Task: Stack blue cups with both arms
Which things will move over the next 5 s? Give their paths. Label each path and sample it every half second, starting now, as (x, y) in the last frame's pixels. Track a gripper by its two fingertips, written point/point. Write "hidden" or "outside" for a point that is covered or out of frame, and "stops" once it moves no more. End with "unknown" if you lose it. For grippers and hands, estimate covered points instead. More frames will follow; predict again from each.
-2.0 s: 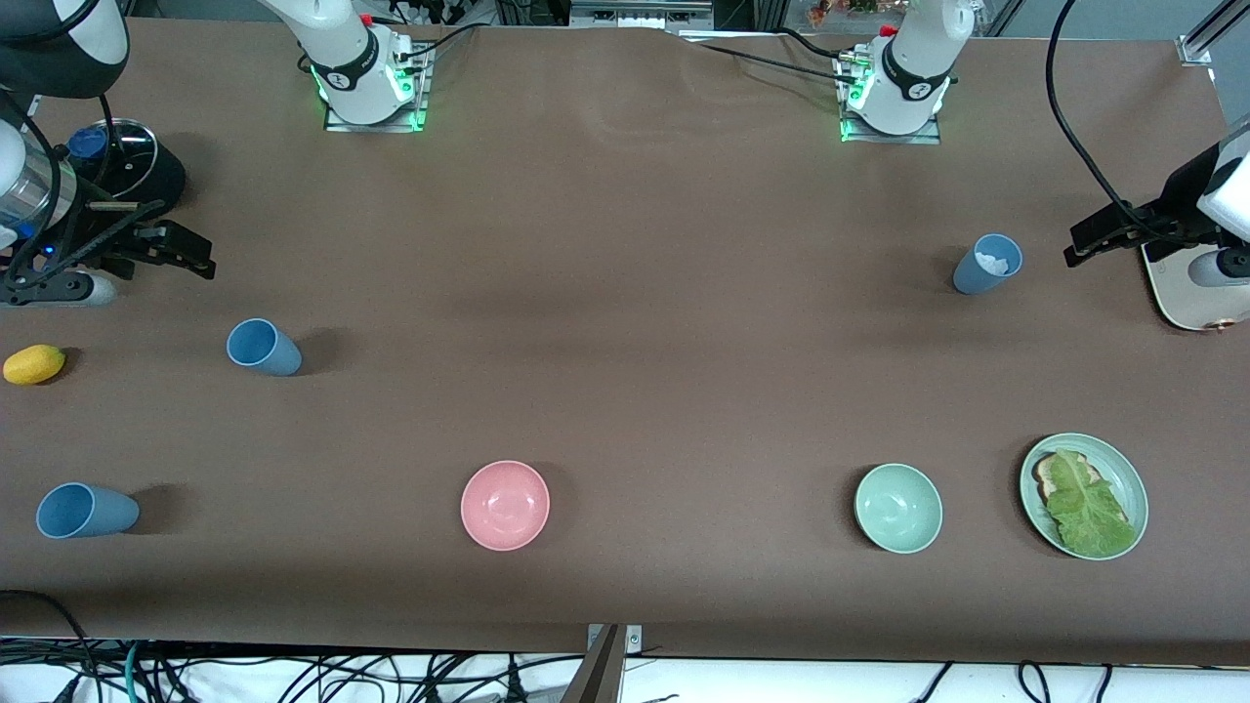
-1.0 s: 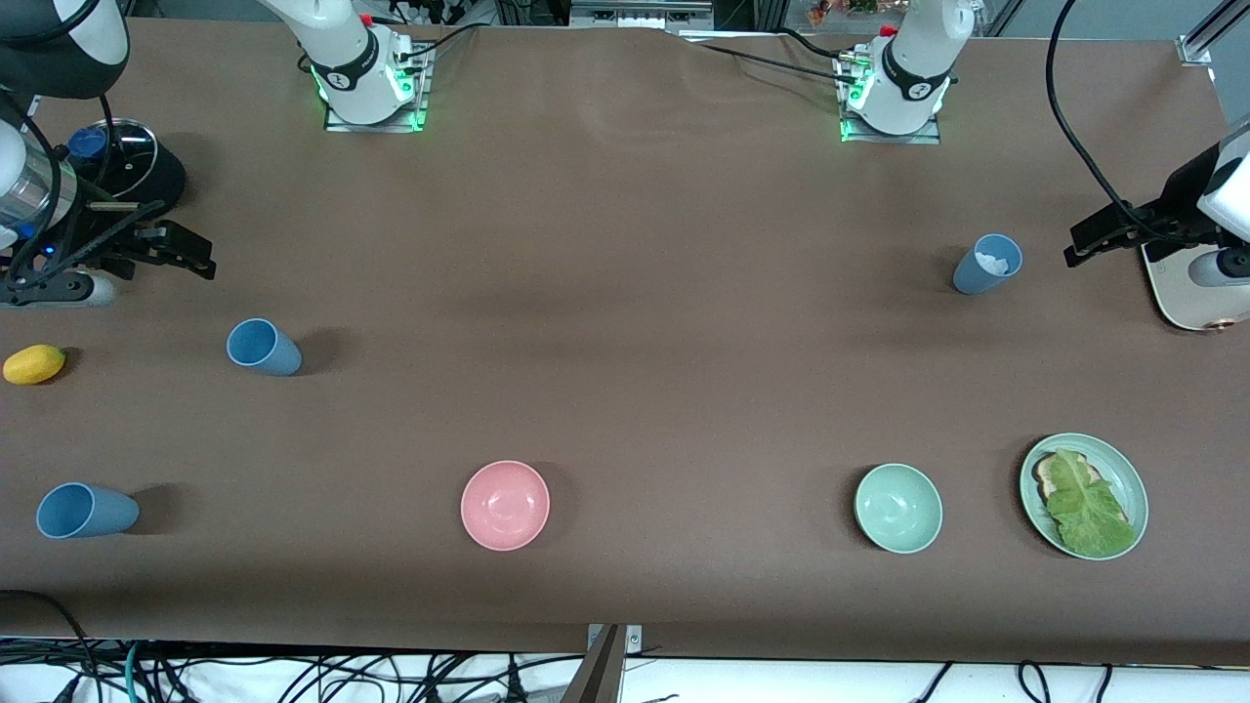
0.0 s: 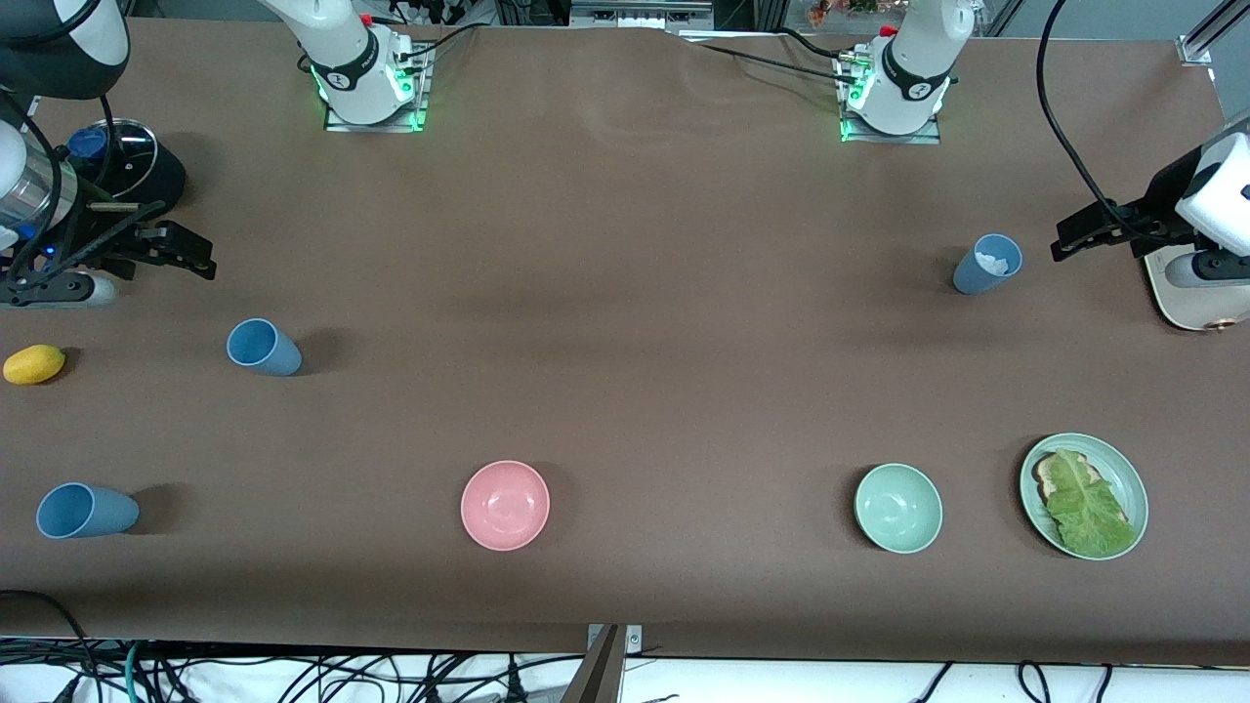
blue cup with white contents: (986, 264) (986, 264) (986, 264) (986, 264) (986, 264) (986, 264) (986, 264) (986, 264) (987, 264) (981, 263) (939, 260)
robot's left gripper: (1058, 252)/(1132, 249) (1044, 260)/(1117, 257) (1044, 260)/(1116, 257) (1072, 242)/(1130, 263) (1074, 233)/(1116, 258) (1044, 241)/(1088, 260) (1034, 243)/(1081, 253) (1007, 251)/(1050, 254) (1004, 258)/(1018, 259) (1016, 258)/(1017, 258) (1067, 258)/(1068, 258)
robot's right gripper: (135, 273)/(209, 273) (135, 273)/(209, 273) (135, 273)/(209, 273) (135, 273)/(209, 273) (135, 273)/(209, 273) (135, 273)/(209, 273) (136, 273)/(209, 273) (136, 273)/(210, 273) (136, 273)/(210, 273) (156, 288)/(227, 285) (149, 312)/(213, 314)

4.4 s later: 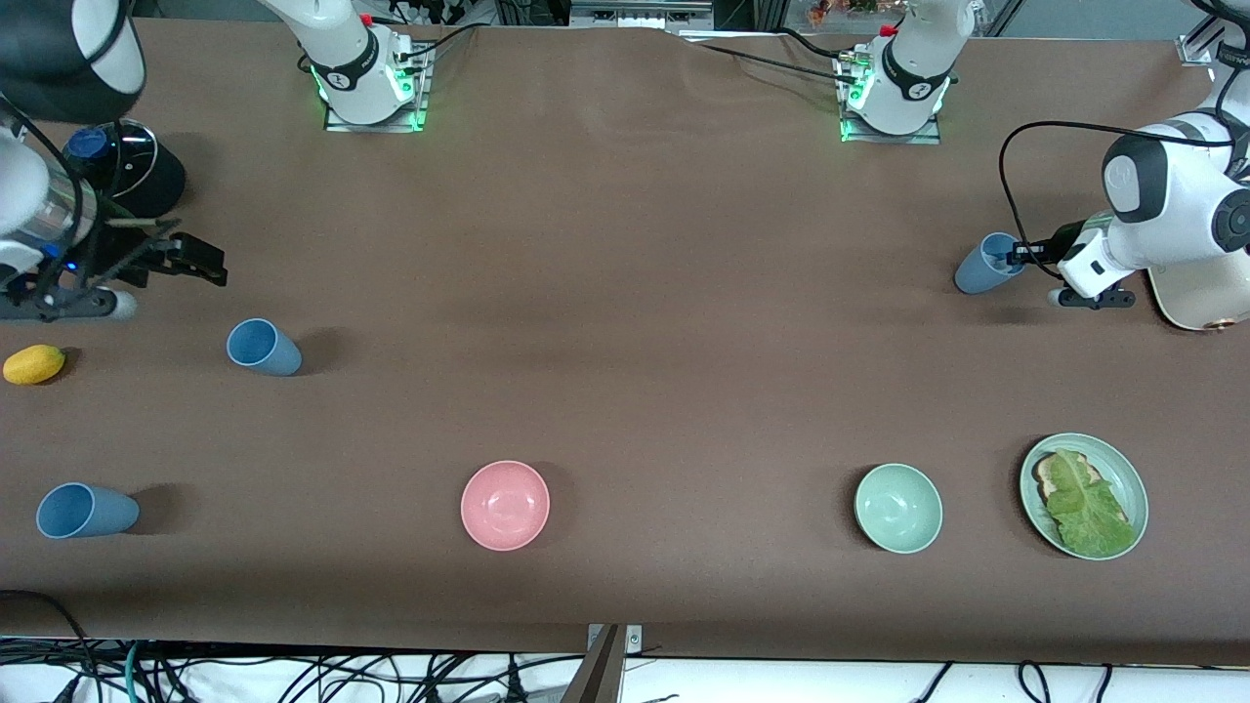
blue cup with white contents: (988, 264) (946, 260) (904, 257) (859, 257) (793, 279) (726, 301) (700, 312) stops
robot's left gripper: (1013, 258)/(1013, 258) (1066, 256)/(1067, 256) (987, 256)/(988, 256) (883, 256)/(883, 256) (770, 266)/(770, 266) (744, 299)/(745, 299) (717, 317)/(717, 317) (715, 315)/(716, 315) (709, 312)/(730, 322) (743, 298)/(799, 318) (881, 308)/(953, 321)
robot's right gripper: (149, 281)/(221, 280) (148, 309)/(212, 309) (151, 319)/(211, 319) (171, 315)/(227, 315) (173, 315)/(228, 314) (184, 317)/(238, 315) (191, 321)/(242, 319) (184, 324)/(237, 322) (191, 328)/(243, 327) (199, 333)/(244, 332) (201, 341)/(245, 340)

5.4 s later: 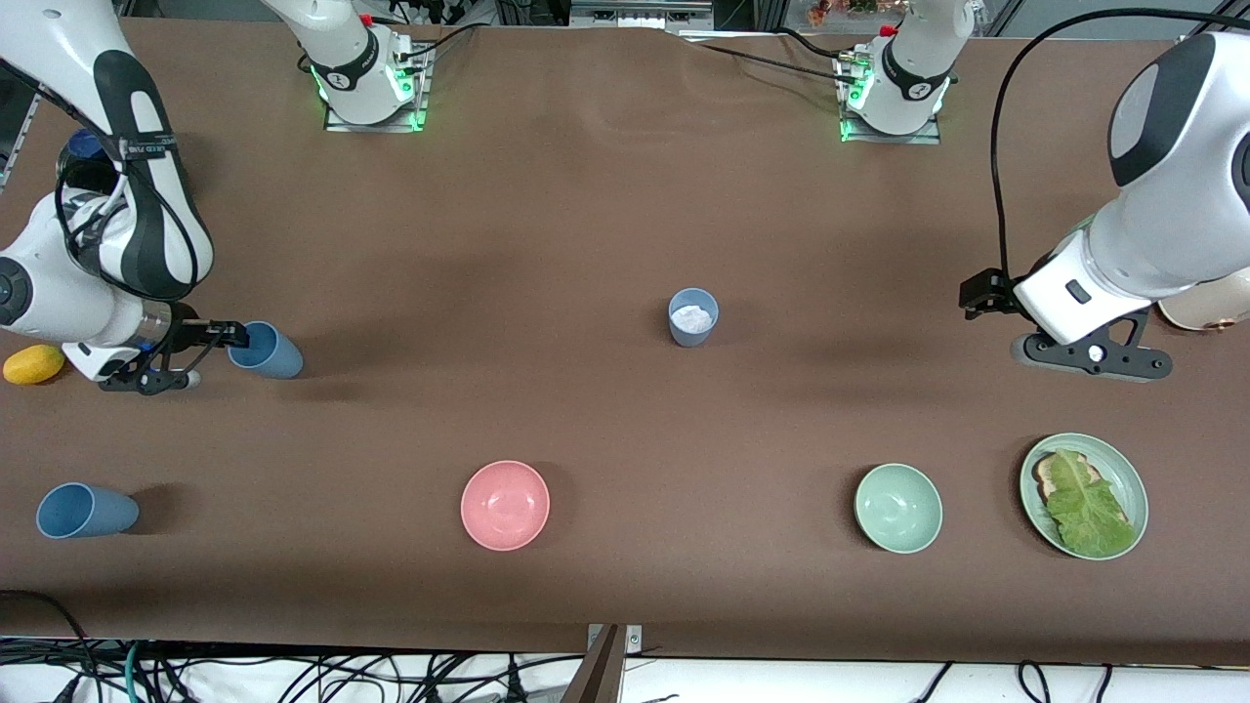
empty blue cup: (266, 350) (283, 348) (323, 344) (451, 327) (579, 310) (680, 300) (700, 298) stops
robot's left gripper: (972, 310)/(1049, 322) (997, 305)/(1070, 316) (1041, 281)/(1116, 286) (1043, 271)/(1117, 276) (1051, 272)/(1126, 275) stops
robot's right gripper: (220, 341)/(245, 341) (238, 342)/(241, 342) (293, 346)/(296, 346) (454, 318)/(457, 318) (579, 277)/(581, 278) (655, 284)/(657, 285) (676, 283)/(679, 284) (670, 281)/(673, 282) (668, 281)/(670, 282) (664, 282)/(685, 287) (597, 292)/(655, 305)

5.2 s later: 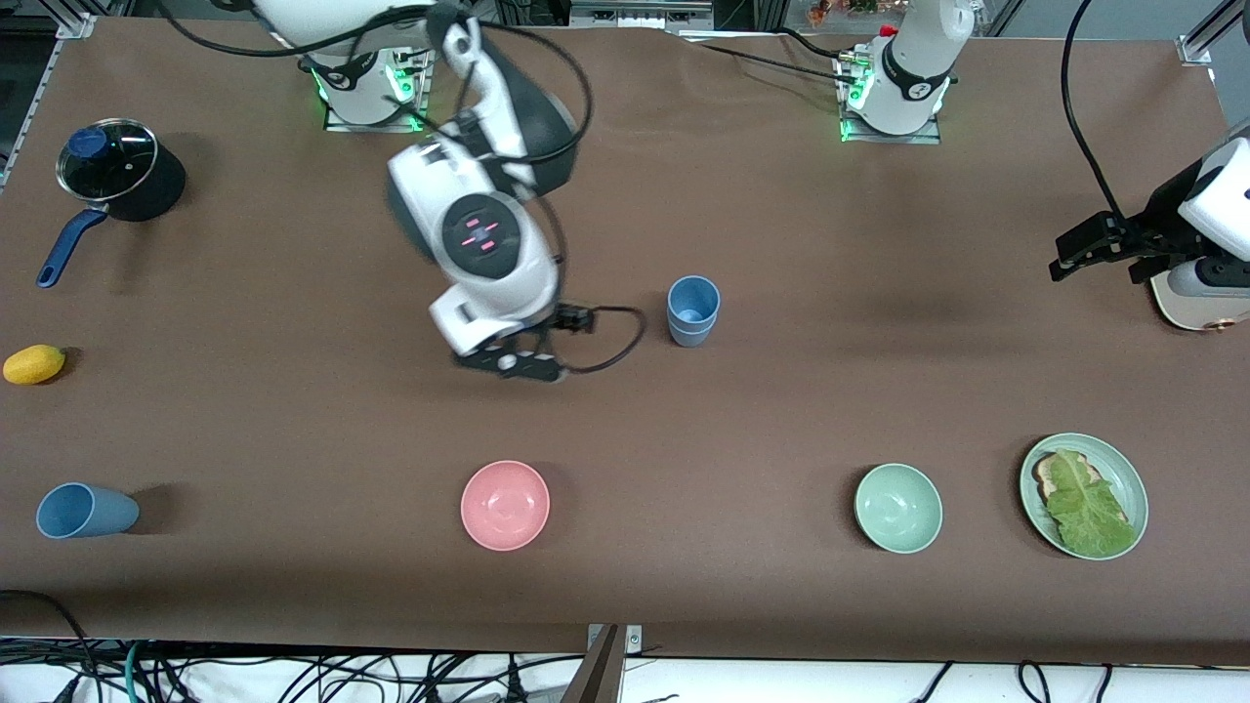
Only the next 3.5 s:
robot's right gripper: (510, 316)/(573, 327) (345, 374)/(412, 381) (212, 392)/(280, 399) (142, 358)/(217, 366) (185, 317)/(257, 326) (147, 223)/(225, 232) (136, 261)/(209, 271) (152, 268)/(222, 276)

